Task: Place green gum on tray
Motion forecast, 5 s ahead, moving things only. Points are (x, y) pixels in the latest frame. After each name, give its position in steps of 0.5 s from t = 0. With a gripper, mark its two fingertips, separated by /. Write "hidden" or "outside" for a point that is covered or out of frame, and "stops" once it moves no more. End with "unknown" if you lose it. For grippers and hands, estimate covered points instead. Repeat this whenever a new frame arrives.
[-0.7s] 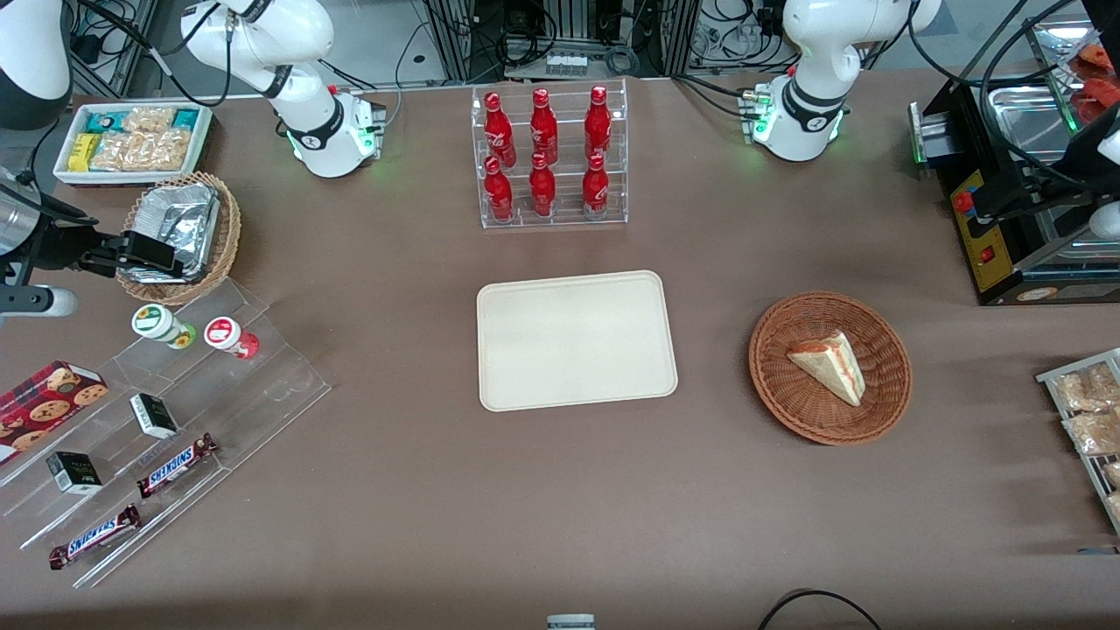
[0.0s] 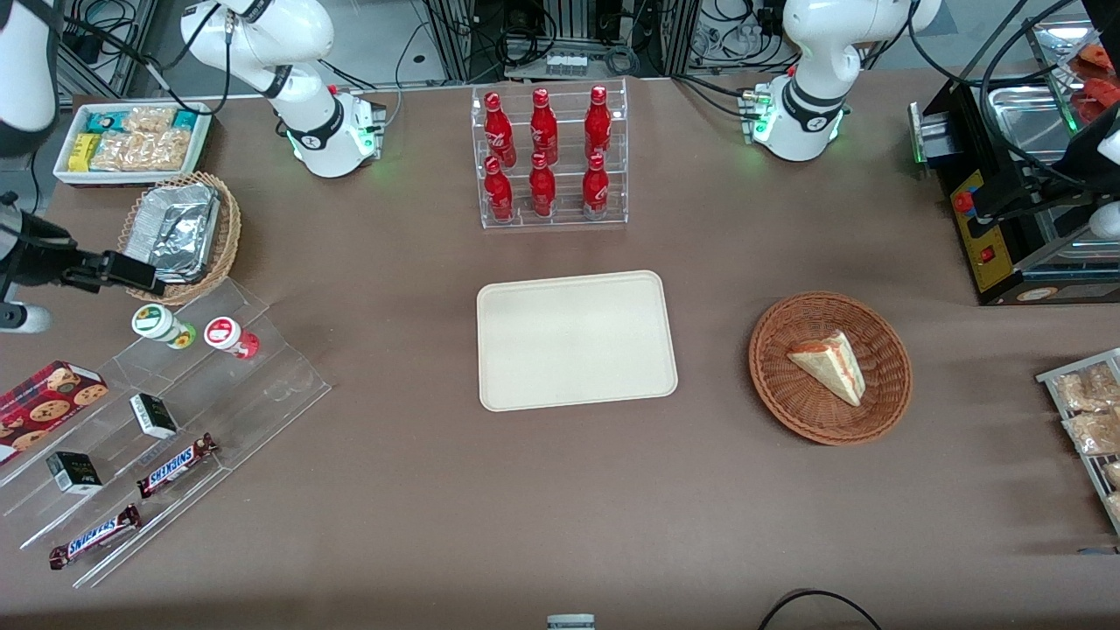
green-and-white gum bottle: (161, 326) (161, 326) (161, 326) (161, 326) (161, 326) (161, 326) (159, 327) (158, 329) (221, 324) (300, 318) hidden
gripper: (102, 288)/(161, 290) (106, 327)/(162, 308) (112, 334)/(164, 303) (113, 337)/(164, 307) (123, 338)/(172, 308) (127, 338)/(176, 308) (131, 340)/(177, 312) (139, 338)/(169, 319) (144, 334)/(175, 312) (252, 323)/(287, 305) (412, 304)/(447, 295)

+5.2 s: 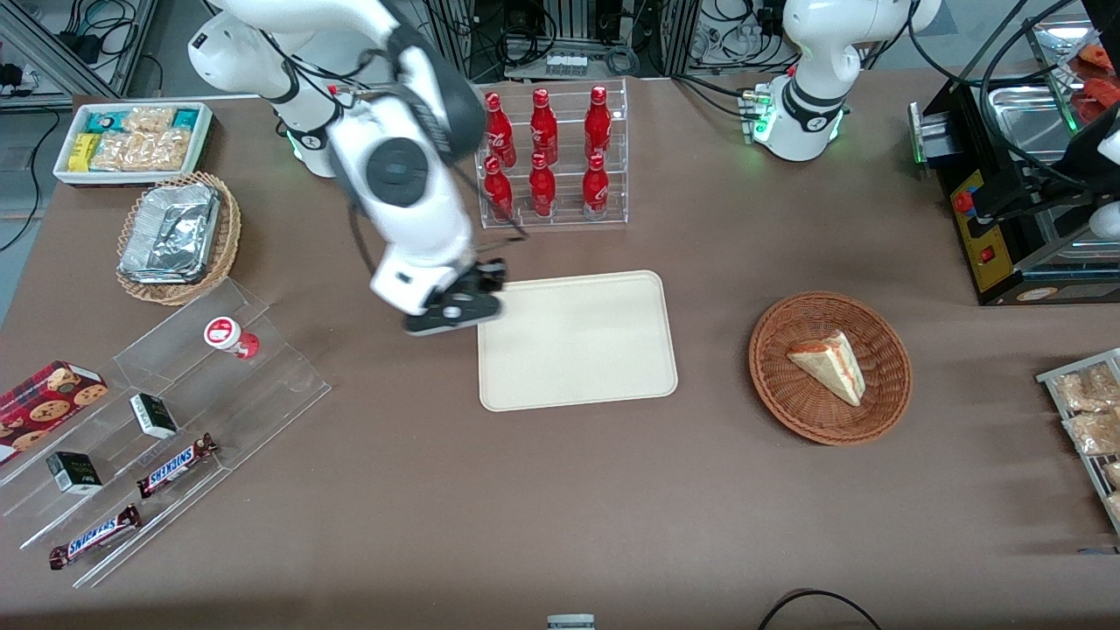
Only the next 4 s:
gripper: (453, 306)/(487, 299) (541, 315)/(571, 312) (552, 329)/(581, 326) (561, 331)/(589, 327) (552, 331)/(597, 325) (542, 331)/(591, 326) (415, 305)/(474, 302) (212, 294)/(274, 291) (107, 279)/(169, 277)

